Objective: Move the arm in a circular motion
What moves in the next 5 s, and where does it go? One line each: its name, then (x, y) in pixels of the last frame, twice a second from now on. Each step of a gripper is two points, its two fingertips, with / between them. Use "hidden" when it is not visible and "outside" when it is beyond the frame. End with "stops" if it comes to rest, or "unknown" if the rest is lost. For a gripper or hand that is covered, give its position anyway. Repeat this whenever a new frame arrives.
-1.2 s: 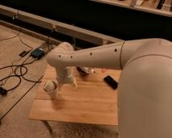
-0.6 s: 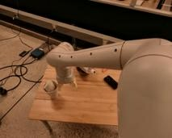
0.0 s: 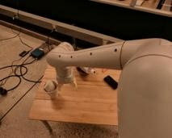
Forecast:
robot's right gripper: (59, 91)/(76, 89) (59, 91)/(76, 89) (59, 91)/(76, 89) (59, 91)/(76, 89) (59, 91)/(76, 89) (62, 94)/(79, 93) (75, 89)/(91, 90) (77, 77)/(92, 78) (69, 70)/(84, 70) (55, 74)/(70, 71) (51, 84)/(67, 80)

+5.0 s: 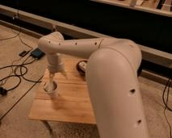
robot's right gripper: (51, 84)/(67, 80) (58, 93)/(75, 91) (74, 93)/(91, 94) (88, 80)/(103, 83) (76, 68)/(91, 69) (60, 70)/(75, 69) (48, 81)/(64, 77) (51, 91)/(67, 86) (60, 96)/(76, 94) (71, 96)/(87, 96) (83, 88)/(98, 90)

